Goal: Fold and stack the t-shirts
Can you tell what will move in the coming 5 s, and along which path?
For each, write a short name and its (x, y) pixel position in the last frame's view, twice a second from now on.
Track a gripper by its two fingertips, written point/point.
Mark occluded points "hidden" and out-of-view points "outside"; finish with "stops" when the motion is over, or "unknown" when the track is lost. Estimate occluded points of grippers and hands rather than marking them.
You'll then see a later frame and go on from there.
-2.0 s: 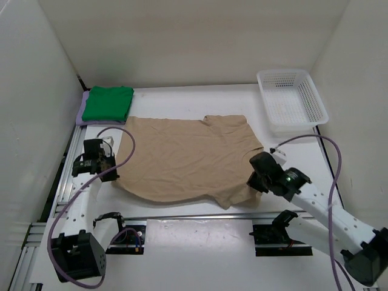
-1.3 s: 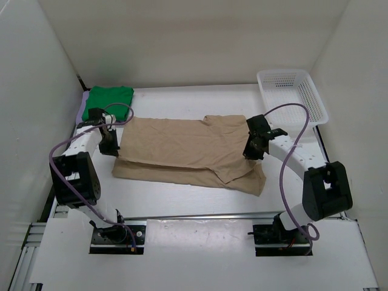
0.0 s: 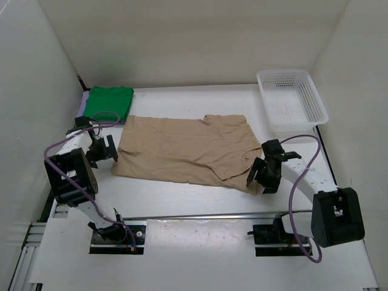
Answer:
tan t-shirt: (190, 152) (190, 156) (192, 166) (193, 168) (193, 168) (193, 168) (192, 168) (192, 169) (193, 178) (192, 172) (192, 172)
robot's left gripper: (98, 167)/(116, 160) (112, 167)/(112, 167) (98, 196)/(117, 189) (93, 148)/(110, 141) (103, 134)/(119, 129) (112, 134)/(128, 132) (127, 136)/(127, 136) (124, 140)/(124, 140) (115, 156)/(115, 156) (114, 140)/(114, 140) (116, 141)/(116, 141)
robot's right gripper: (248, 184)/(263, 191) (254, 189)/(254, 189) (256, 200)/(265, 209) (254, 167)/(272, 178) (225, 118)/(241, 122) (232, 128)/(243, 131) (235, 133)/(235, 133) (236, 135)/(236, 135) (246, 166)/(246, 166) (241, 138)/(241, 138) (242, 141)/(242, 141)

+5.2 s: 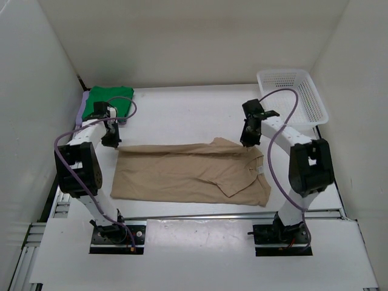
robot's left gripper: (116, 146)/(116, 146) (117, 159)/(117, 159) (117, 161)/(117, 161) (117, 162)/(117, 162) (117, 162)/(117, 162) (115, 135)/(115, 135) (120, 144)/(120, 144) (120, 145)/(120, 145) (118, 131)/(118, 131) (119, 153)/(119, 153) (118, 162)/(118, 162)
robot's right gripper: (246, 145)/(246, 145) (245, 164)/(245, 164) (245, 166)/(248, 168) (230, 147)/(243, 151) (227, 157)/(229, 158) (226, 131)/(226, 131) (224, 152)/(232, 153) (227, 154)/(227, 154) (230, 133)/(230, 133) (236, 154)/(236, 154) (231, 169)/(231, 169)

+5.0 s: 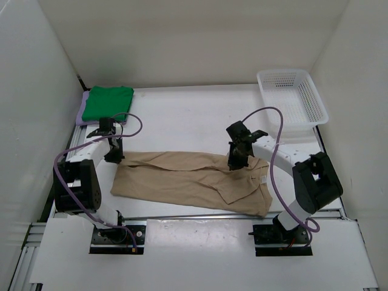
robot's left gripper: (118, 162)/(118, 162) (111, 162)/(116, 161) (129, 138)/(140, 140) (220, 143)/(227, 148) (228, 162)/(231, 165) (227, 166)/(227, 166) (222, 171)/(223, 171) (209, 181)/(215, 186) (204, 181)/(211, 187) (207, 178)/(214, 184) (210, 181)/(212, 182)
robot's right gripper: (231, 169)/(231, 169) (233, 173)/(233, 173) (232, 174)/(239, 176) (249, 163)/(255, 166) (246, 155)/(253, 160) (245, 161)/(245, 161) (245, 175)/(245, 175) (245, 194)/(248, 195) (238, 171)/(247, 174) (230, 167)/(238, 170) (231, 170)/(233, 171)

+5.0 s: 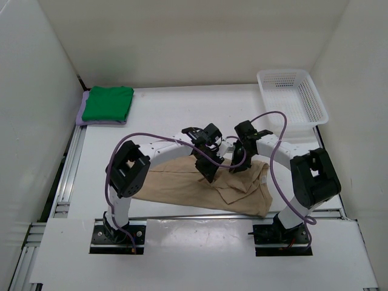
robot's left gripper: (210, 181)/(212, 182) (209, 186)/(209, 186) (205, 191)/(205, 191) (205, 191)/(205, 191) (206, 179)/(206, 179) (213, 164)/(213, 164) (206, 160)/(214, 167) (172, 141)/(188, 150) (126, 163)/(144, 166) (123, 165)/(141, 167) (123, 165)/(140, 166)
robot's right gripper: (231, 170)/(233, 171) (234, 172)/(240, 174) (231, 172)/(238, 174) (235, 171)/(235, 171) (247, 180)/(247, 180) (253, 178)/(253, 178) (253, 170)/(257, 173) (247, 179)/(254, 183) (241, 186)/(248, 190) (247, 185)/(247, 185) (250, 187)/(253, 189)

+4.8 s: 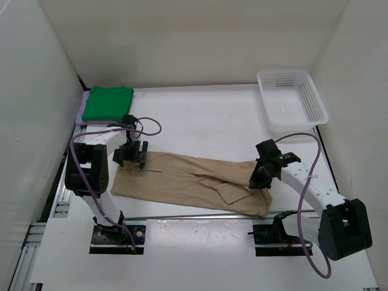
tan t-shirt: (193, 182) (193, 182) (193, 179) (186, 168) (175, 157) (170, 153) (170, 153) (168, 144) (171, 142) stops
robot's left gripper: (123, 165)/(141, 167) (122, 163)/(140, 164) (111, 158)/(129, 155) (99, 167)/(116, 161) (94, 173)/(111, 166) (85, 171)/(103, 163) (80, 170)/(98, 160) (84, 174)/(102, 164) (94, 168)/(113, 160) (78, 153)/(101, 147) (76, 162)/(101, 155)
robot's right gripper: (251, 187)/(251, 187) (249, 179)/(261, 185) (255, 169)/(257, 170) (247, 148)/(247, 148) (227, 118)/(228, 119) (224, 100)/(233, 107) (226, 135)/(232, 143) (216, 110)/(217, 111) (229, 115)/(239, 125) (179, 190)/(195, 195) (147, 194)/(156, 201)

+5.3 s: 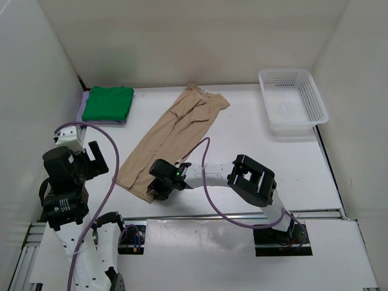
tan t-shirt: (171, 142) (185, 149) (194, 154) (194, 154) (194, 154) (194, 154) (194, 154) (194, 149) (195, 135) (195, 130) (195, 130)
robot's left gripper: (76, 164)/(101, 157) (101, 171)/(121, 166) (153, 174)/(167, 183) (163, 197)/(172, 206) (163, 197)/(172, 204) (170, 202)/(175, 207) (167, 210)/(174, 215) (169, 211)/(169, 211) (171, 149)/(171, 149) (174, 136)/(174, 136) (170, 130)/(175, 130)
robot's right gripper: (148, 191)/(154, 196) (174, 193)/(174, 193) (210, 201)/(215, 203) (210, 199)/(221, 202) (211, 207)/(222, 209) (210, 210)/(215, 211) (208, 211)/(214, 212) (212, 211)/(212, 211) (213, 155)/(213, 155) (218, 136)/(218, 136) (217, 127)/(222, 130)

